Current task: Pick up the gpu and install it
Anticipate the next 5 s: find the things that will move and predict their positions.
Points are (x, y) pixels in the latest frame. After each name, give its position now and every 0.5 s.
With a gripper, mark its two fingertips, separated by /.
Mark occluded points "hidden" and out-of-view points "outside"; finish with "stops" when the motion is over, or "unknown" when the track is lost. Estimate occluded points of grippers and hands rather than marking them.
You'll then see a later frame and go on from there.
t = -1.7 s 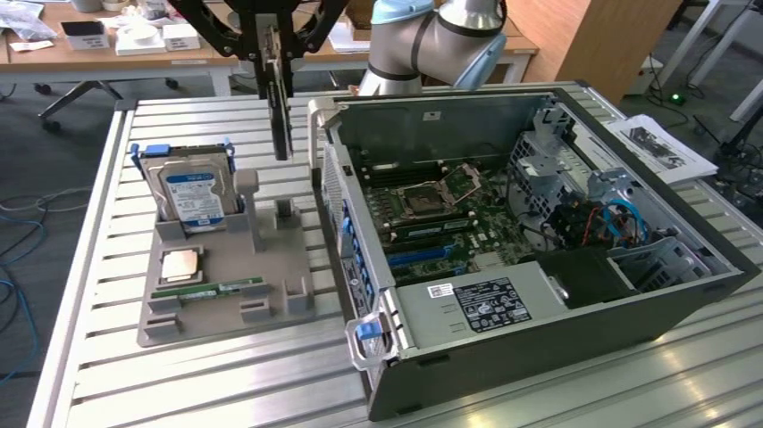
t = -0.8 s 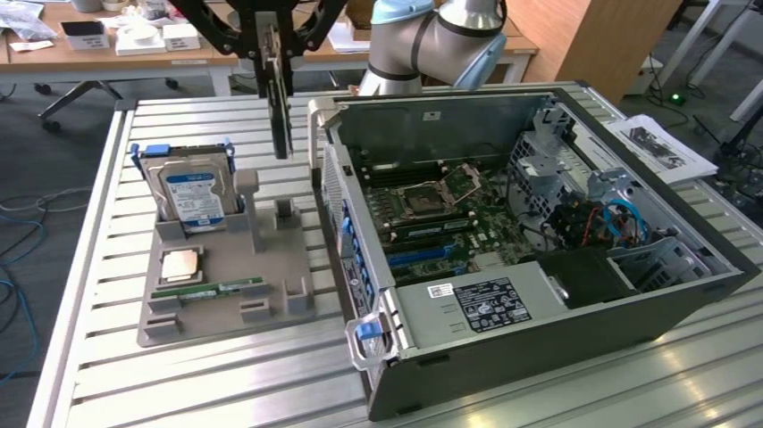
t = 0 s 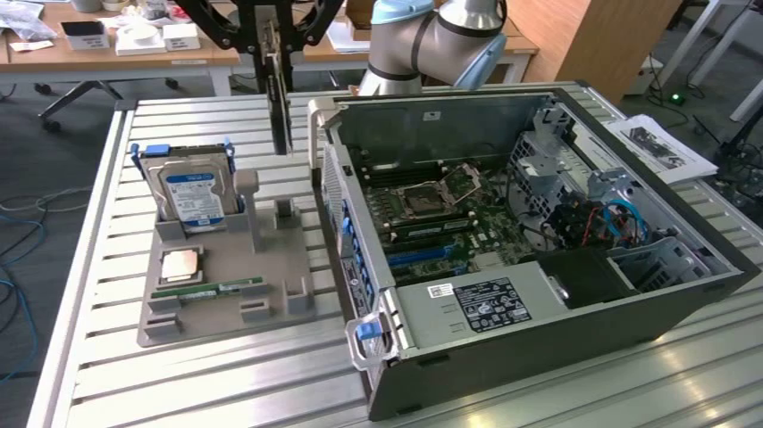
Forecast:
black graphics card: (278, 93) (281, 92) (285, 92) (298, 92) (317, 92) (336, 92) (355, 92) (373, 91) (388, 90) (409, 88) (430, 87)
gripper: (285, 90)/(266, 91) (284, 88)/(266, 89) (286, 87)/(267, 89) (299, 87)/(281, 88) (318, 86)/(300, 87) (339, 85)/(321, 86) (358, 83)/(341, 85) (376, 83)/(359, 83) (390, 82)/(374, 83) (416, 80)/(401, 81) (432, 79)/(417, 80)

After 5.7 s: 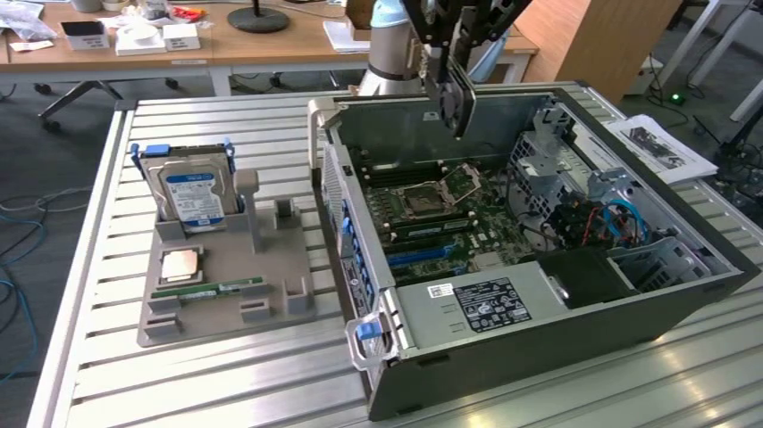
black graphics card: (448, 86) (460, 85) (473, 83) (486, 81) (500, 80) (512, 78) (524, 78) (535, 77) (544, 77) stops
gripper: (450, 78)/(435, 79) (463, 78)/(448, 79) (477, 77)/(462, 78) (491, 76)/(477, 77) (506, 76)/(492, 76) (521, 75)/(507, 76) (533, 74)/(520, 75) (542, 74)/(529, 75) (552, 73)/(539, 74) (561, 73)/(548, 74) (561, 73)/(548, 74)

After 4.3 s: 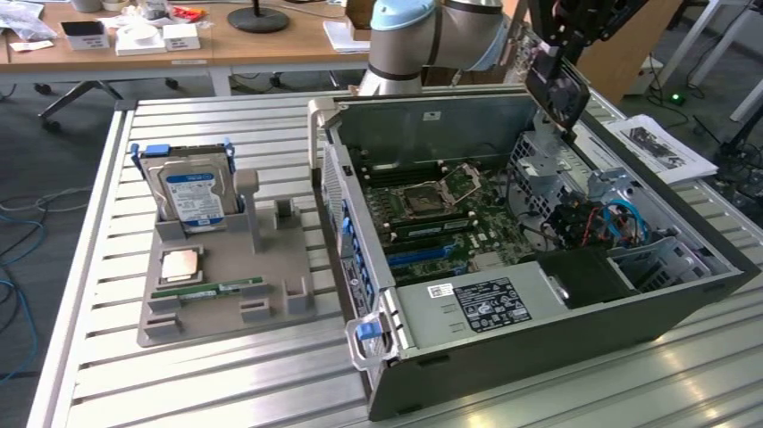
black graphics card: (550, 77) (550, 79) (550, 80) (547, 84) (544, 89) (543, 92) (542, 95) (540, 98) stops
gripper: (558, 73)/(545, 74) (561, 73)/(548, 74) (560, 76)/(547, 76) (557, 83)/(544, 84) (554, 90)/(541, 90) (552, 93)/(540, 94) (552, 93)/(540, 94) (549, 99)/(537, 100) stops

